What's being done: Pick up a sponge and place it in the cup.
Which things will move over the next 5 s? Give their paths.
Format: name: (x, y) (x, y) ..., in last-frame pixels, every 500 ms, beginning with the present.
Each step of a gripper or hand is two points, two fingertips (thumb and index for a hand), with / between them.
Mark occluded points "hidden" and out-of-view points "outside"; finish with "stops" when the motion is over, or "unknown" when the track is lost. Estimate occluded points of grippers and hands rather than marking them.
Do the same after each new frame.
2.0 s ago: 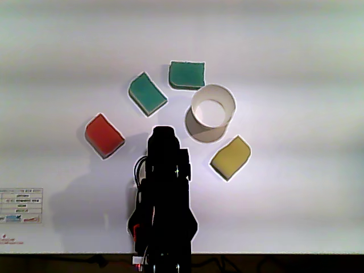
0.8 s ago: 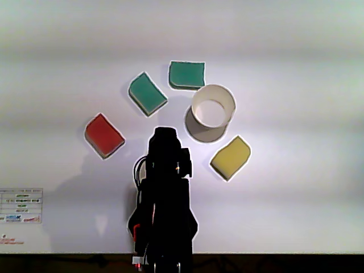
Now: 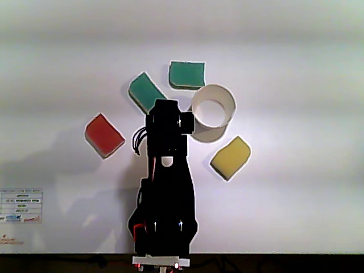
green sponge: (148, 94) (148, 94) (148, 94) (148, 94) (148, 94) (148, 94) (148, 94) hidden (146, 79) (147, 79) hidden
black robot gripper: (164, 115)/(168, 115) (162, 86)/(167, 86) (161, 78)/(166, 79) (159, 83)/(165, 84) (152, 85)/(163, 87) (150, 83)/(169, 87) (149, 81)/(171, 87) (142, 80)/(168, 89) (141, 78)/(166, 90) (141, 77)/(162, 89) (142, 68)/(160, 80)

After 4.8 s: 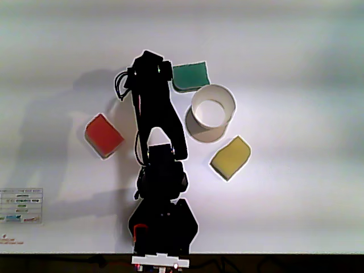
green sponge: hidden hidden (175, 73) hidden hidden hidden (214, 106) stops
black robot gripper: (142, 75)/(159, 86) (143, 59)/(160, 70) (167, 68)/(184, 78) (194, 84)/(210, 94) (206, 93)/(223, 103) (205, 92)/(225, 105) (202, 91)/(227, 106) (200, 86)/(225, 101) (197, 80)/(217, 93) (199, 81)/(207, 86) (197, 79)/(202, 82)
human hand: outside outside outside outside outside outside (361, 60)/(363, 66) (357, 66)/(363, 76) (360, 66)/(363, 72) (362, 62)/(363, 68) (356, 63)/(363, 72)

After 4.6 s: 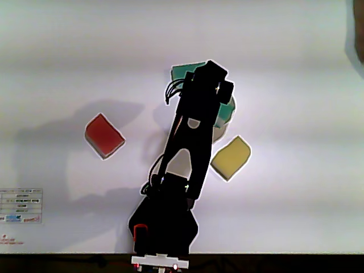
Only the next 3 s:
black robot gripper: (200, 81)/(205, 85) (196, 78)/(201, 81) (192, 75)/(196, 78) (183, 76)/(187, 78) (170, 94)/(174, 96) (172, 119)/(177, 121) (172, 132)/(176, 133)
human hand: (362, 61)/(363, 68) (355, 64)/(362, 73) (348, 66)/(362, 78) (347, 77)/(362, 96) (351, 83)/(363, 100) (361, 74)/(363, 78) (361, 73)/(363, 78)

